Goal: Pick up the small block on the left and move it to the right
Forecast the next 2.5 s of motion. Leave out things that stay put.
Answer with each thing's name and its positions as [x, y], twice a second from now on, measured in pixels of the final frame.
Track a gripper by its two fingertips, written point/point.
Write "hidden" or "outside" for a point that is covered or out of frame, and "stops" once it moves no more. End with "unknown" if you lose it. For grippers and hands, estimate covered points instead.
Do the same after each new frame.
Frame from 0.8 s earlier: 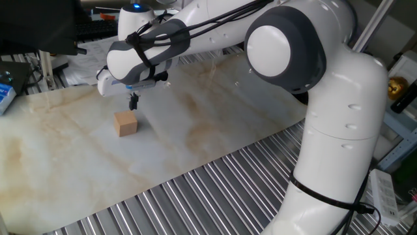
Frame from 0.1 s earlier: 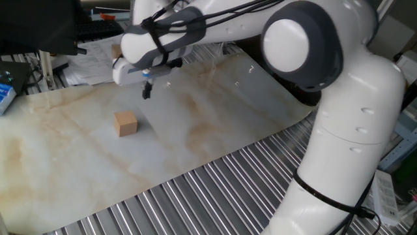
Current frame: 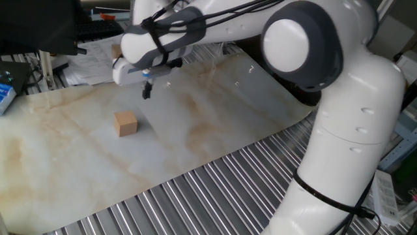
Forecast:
gripper: [144, 99]/[144, 99] [150, 95]/[150, 95] [154, 93]/[154, 93] [157, 92]/[157, 92] stops

